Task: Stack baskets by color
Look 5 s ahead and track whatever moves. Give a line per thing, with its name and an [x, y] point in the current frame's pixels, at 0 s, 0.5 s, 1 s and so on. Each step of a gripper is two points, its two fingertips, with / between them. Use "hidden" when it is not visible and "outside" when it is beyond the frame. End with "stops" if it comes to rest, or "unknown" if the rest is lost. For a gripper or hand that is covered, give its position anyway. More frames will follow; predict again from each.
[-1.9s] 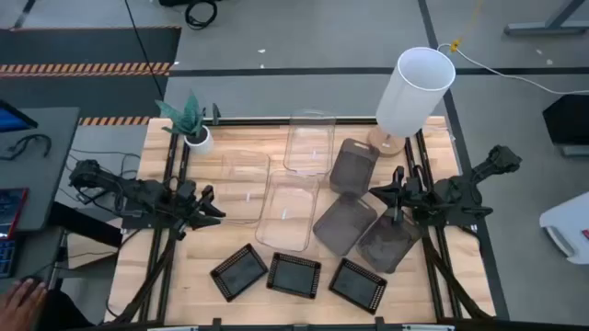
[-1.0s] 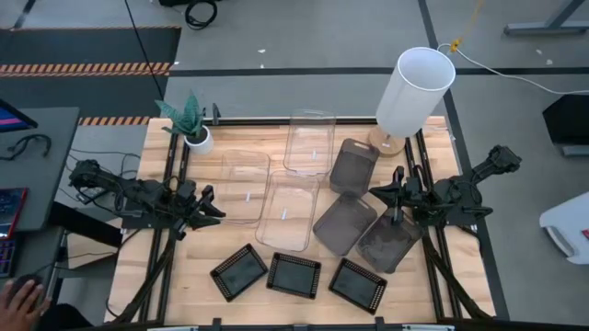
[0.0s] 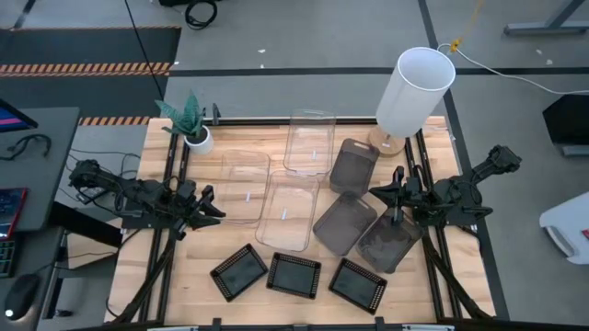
robot's right gripper: [369, 189]/[369, 189] [369, 189]/[369, 189] [369, 189]/[369, 189] [369, 189]/[369, 189] [386, 155]/[386, 155] [365, 179]/[365, 179] [356, 203]/[356, 202] [366, 214]/[368, 209] [365, 205]/[368, 199] [361, 228]/[364, 222] [368, 259]/[370, 250]

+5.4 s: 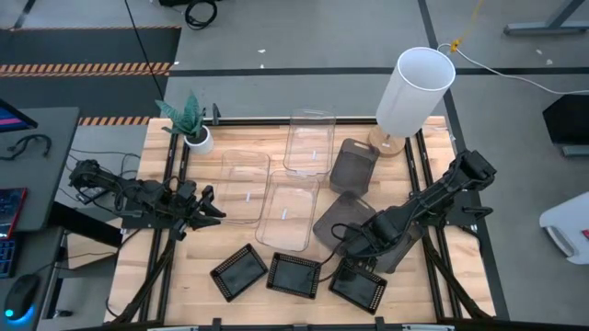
smoky gray basket: [389, 240] [391, 239] [392, 238] [393, 236] [391, 234] [378, 230] [353, 221] [352, 214] [353, 215] [352, 217] [351, 219]
robot's right gripper: [366, 259]/[371, 248] [362, 261]/[368, 251] [363, 254]/[370, 245] [368, 255]/[369, 253] [369, 253]/[369, 253] [355, 250]/[356, 250] [330, 242]/[330, 241] [331, 234]/[332, 233] [339, 240]/[340, 239] [342, 242]/[344, 233] [333, 199]/[336, 190]

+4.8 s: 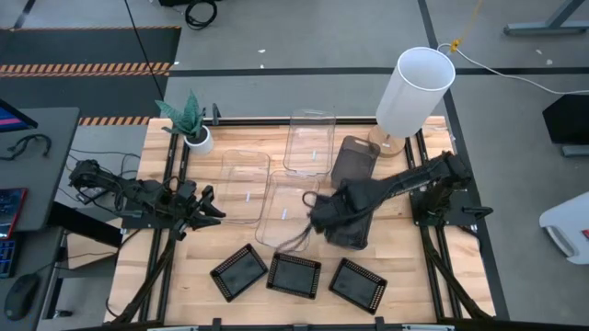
smoky gray basket: [354, 165] [354, 165] [354, 165] [354, 165] [356, 161] [357, 157] [353, 155] [354, 190] [362, 222] [361, 216] [363, 206]
robot's right gripper: [336, 218]/[338, 208] [333, 189]/[335, 180] [335, 182]/[338, 175] [332, 181]/[335, 173] [336, 181]/[338, 175] [339, 180]/[340, 179] [330, 175]/[330, 174] [332, 223]/[332, 222] [342, 245]/[342, 245] [342, 244]/[342, 243] [339, 232]/[339, 231]

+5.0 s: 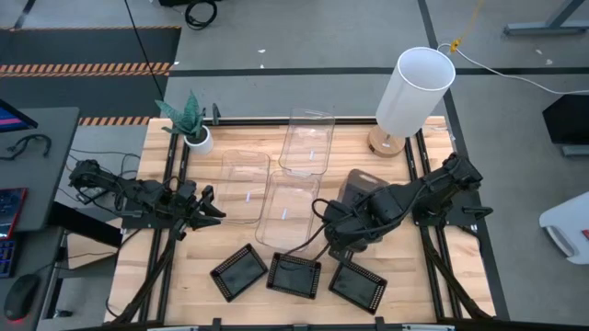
smoky gray basket: [352, 220] [352, 220] [352, 220] [351, 221] [350, 222] [349, 222] [353, 211] [357, 200] stops
smoky gray basket: [352, 221] [352, 221] [352, 221] [351, 221] [350, 222] [349, 223] [353, 212] [357, 200] stops
smoky gray basket: [363, 206] [359, 210] [357, 213] [355, 216] [352, 219] [349, 222] [353, 209] [357, 198] stops
robot's right gripper: [339, 232]/[339, 231] [336, 237]/[337, 236] [333, 237]/[333, 236] [330, 243]/[330, 242] [329, 247]/[331, 238] [333, 250]/[336, 238] [346, 236]/[348, 224] [356, 232]/[358, 220] [338, 263]/[337, 249] [324, 285]/[320, 273] [317, 292]/[310, 282]

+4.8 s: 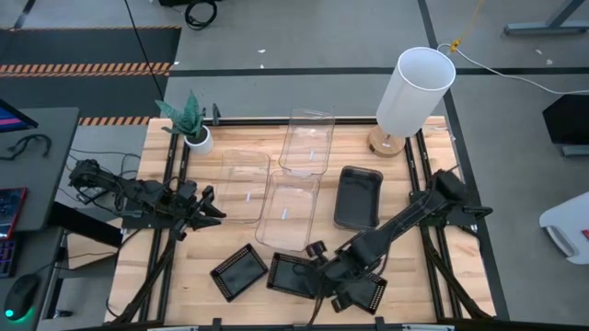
black perforated basket: [294, 275] [294, 275] [294, 275] [294, 275] [294, 274] [294, 273] [289, 271] [295, 267] [320, 270] [350, 286] [364, 285]
robot's right gripper: [317, 290]/[312, 279] [322, 287]/[314, 277] [325, 284]/[315, 279] [318, 287]/[309, 283] [317, 286]/[313, 284] [315, 283]/[314, 283] [305, 287]/[305, 287] [312, 282]/[312, 281] [343, 289]/[343, 289] [373, 313]/[373, 313] [385, 309]/[385, 309]

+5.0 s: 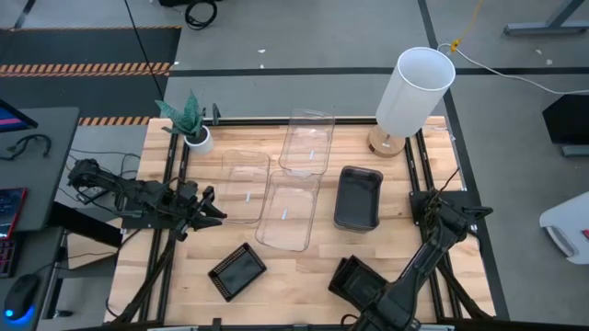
black perforated basket: [364, 285] [353, 286] [337, 272] [332, 270] stops
black perforated basket: [358, 286] [352, 286] [336, 273] stops
robot's left gripper: [225, 218]/[221, 223] [225, 218]/[221, 223] [225, 218]/[221, 223] [225, 218]/[221, 223] [225, 218]/[221, 223] [225, 218]/[221, 223] [225, 218]/[221, 223] [225, 218]/[221, 223] [225, 218]/[221, 223] [225, 218]/[221, 223] [226, 199]/[224, 205]
robot's right gripper: [385, 309]/[385, 309] [376, 307]/[376, 307] [358, 290]/[356, 289] [354, 289]/[348, 284] [349, 287]/[343, 281] [349, 280]/[344, 275] [333, 274]/[329, 267] [323, 249]/[321, 244] [340, 215]/[339, 210] [365, 208]/[364, 203] [383, 197]/[381, 191]

